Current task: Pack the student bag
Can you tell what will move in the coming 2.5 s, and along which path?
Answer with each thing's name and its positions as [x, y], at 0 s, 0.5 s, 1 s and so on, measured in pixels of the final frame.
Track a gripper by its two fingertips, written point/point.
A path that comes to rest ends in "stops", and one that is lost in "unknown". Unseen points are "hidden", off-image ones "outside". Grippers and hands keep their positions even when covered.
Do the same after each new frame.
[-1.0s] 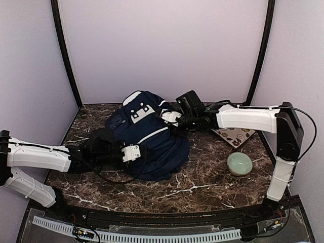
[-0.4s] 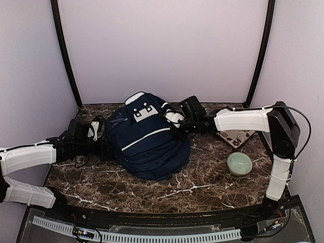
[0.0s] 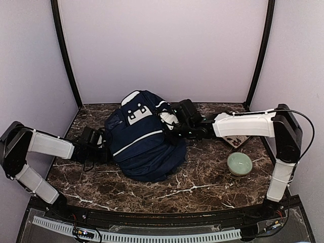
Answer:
robot's left gripper: [104, 155]/[112, 155] [103, 129]/[111, 129] [127, 118]/[135, 128] [146, 147]/[148, 154] [137, 127]/[148, 146] [73, 116]/[91, 114]
robot's right gripper: [163, 134]/[163, 134] [157, 148]/[157, 148] [164, 143]/[164, 143] [166, 143]/[167, 143] [217, 94]/[233, 97] [251, 121]/[267, 129]

